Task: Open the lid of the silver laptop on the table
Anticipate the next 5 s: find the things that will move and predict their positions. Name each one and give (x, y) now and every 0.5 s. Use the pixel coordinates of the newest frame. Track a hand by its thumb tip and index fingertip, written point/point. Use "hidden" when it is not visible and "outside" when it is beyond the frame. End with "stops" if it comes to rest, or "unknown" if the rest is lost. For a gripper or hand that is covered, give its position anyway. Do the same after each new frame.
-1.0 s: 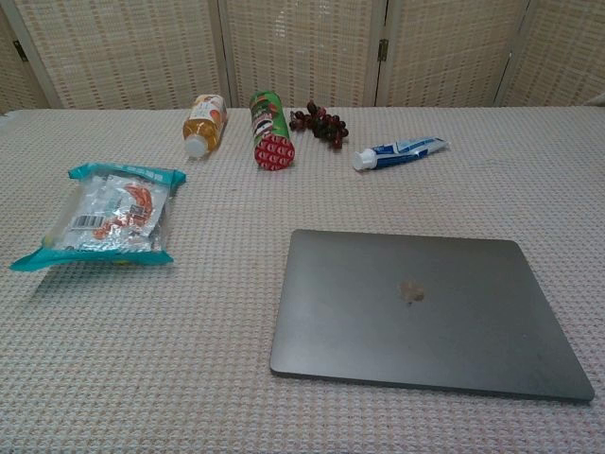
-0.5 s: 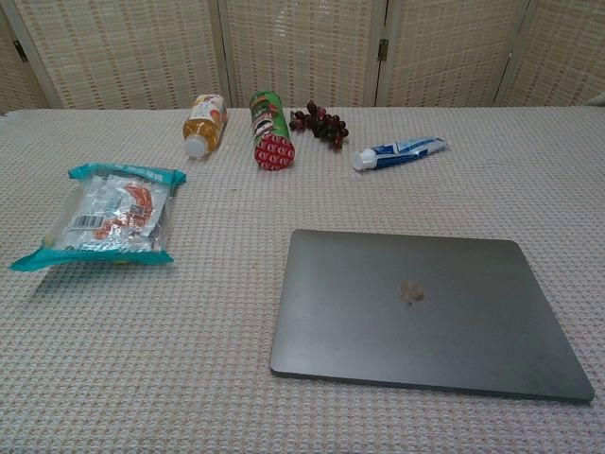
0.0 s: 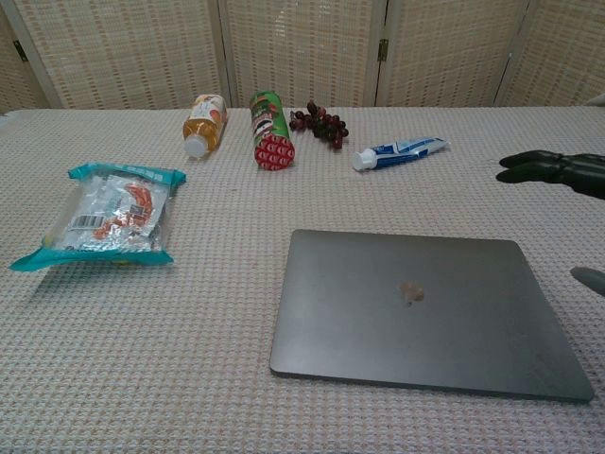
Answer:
silver laptop: (421, 311) (421, 311) (420, 310) (418, 305) (413, 289) (406, 271) (401, 260) (398, 257) (396, 256) (397, 252) (399, 250)
left robot hand: outside outside outside outside outside outside (74, 337)/(130, 260) (197, 335)/(256, 274) (264, 329)/(319, 271) (282, 328)/(335, 283) (286, 327)/(339, 286)
right robot hand: (572, 271)/(497, 178) (467, 379)/(377, 272) (433, 400)/(344, 298) (420, 385)/(338, 288) (413, 356)/(341, 277) (401, 295)/(335, 241) (395, 245)/(330, 193) (391, 227)/(328, 175) (386, 226)/(325, 175) (390, 238)/(328, 189) (395, 249)/(336, 201)

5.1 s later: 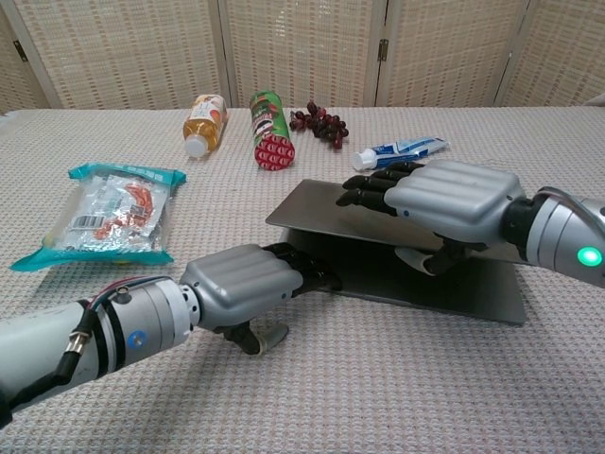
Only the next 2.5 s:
silver laptop: (400, 250) (405, 234) (411, 201) (411, 186) stops
left robot hand: (286, 327)/(339, 287) (289, 332)/(344, 290) (289, 333)/(345, 291) (289, 337)/(346, 293) stops
right robot hand: (396, 251)/(337, 203) (422, 181)/(371, 130) (440, 130)/(397, 82) (453, 92)/(419, 47) (463, 78)/(434, 36) (467, 65)/(436, 21)

